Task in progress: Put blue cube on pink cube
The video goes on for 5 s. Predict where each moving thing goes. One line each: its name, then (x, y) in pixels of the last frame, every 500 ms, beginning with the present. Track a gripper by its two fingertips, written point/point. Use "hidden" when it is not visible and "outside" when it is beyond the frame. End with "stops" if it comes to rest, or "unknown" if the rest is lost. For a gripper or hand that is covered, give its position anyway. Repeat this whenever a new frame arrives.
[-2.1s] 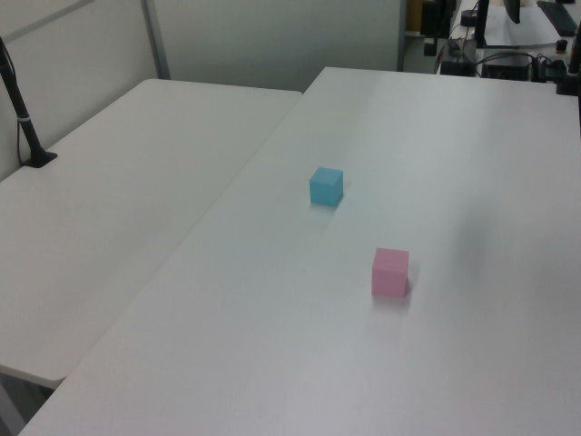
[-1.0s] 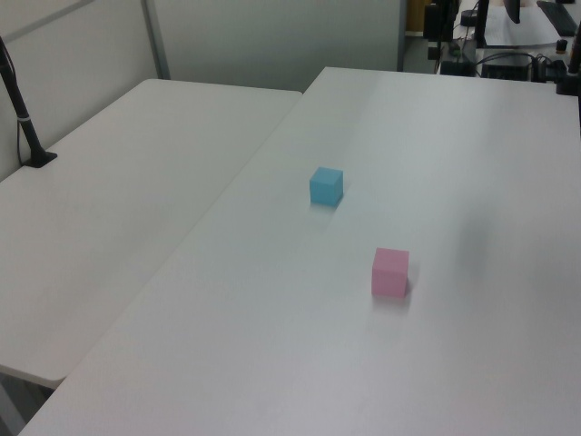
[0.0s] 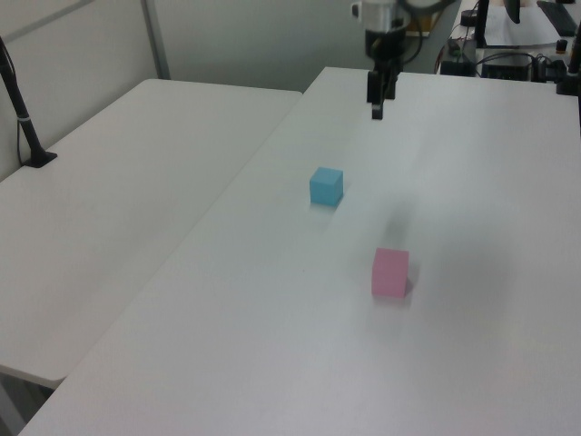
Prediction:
blue cube: (326, 186) (326, 186) (326, 186) (326, 187) (324, 188) (323, 181) (329, 145) (345, 103) (350, 95) (345, 98) (352, 112)
gripper: (389, 101)/(377, 120) (353, 146)/(342, 165) (341, 162)/(329, 181) (334, 174)/(322, 193) (331, 177)/(321, 193) (328, 176)/(320, 189) (332, 131)/(324, 143) (354, 90)/(345, 102) (358, 85)/(349, 96) (351, 85)/(341, 95) (352, 101)/(343, 112)

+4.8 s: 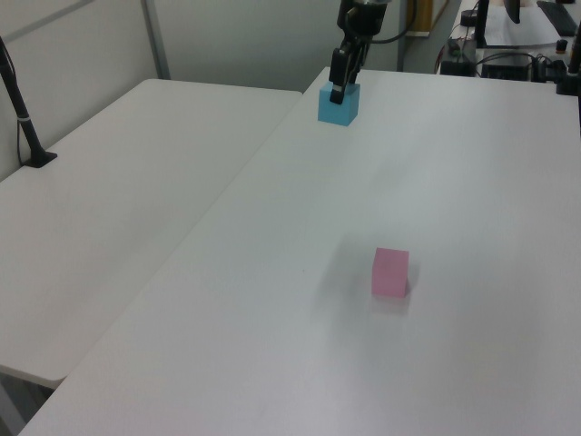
blue cube: (339, 104) (370, 124) (423, 142) (418, 170) (403, 209) (393, 232) (394, 243) (395, 245) (391, 244) (391, 247) (390, 249)
gripper: (346, 92)/(336, 102) (372, 110)/(365, 123) (432, 126)/(430, 142) (423, 153)/(418, 169) (408, 199)/(403, 215) (395, 219)/(391, 237) (400, 234)/(396, 252) (398, 231)/(395, 249) (395, 229)/(392, 248) (396, 224)/(390, 251) (392, 212)/(385, 241)

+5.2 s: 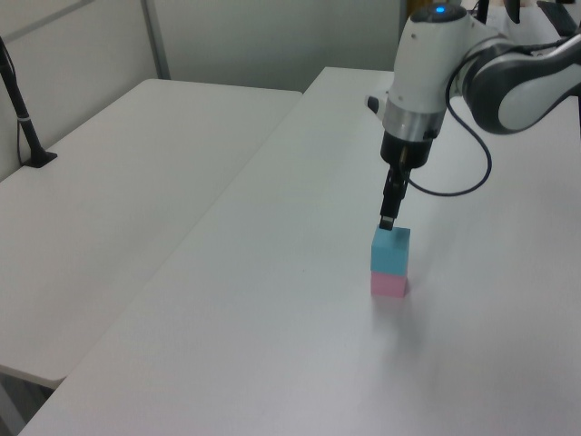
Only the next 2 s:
gripper: (393, 200)/(385, 229) (400, 150)/(390, 178) (435, 79)/(428, 105) (442, 42)/(434, 64) (448, 36)/(438, 56)

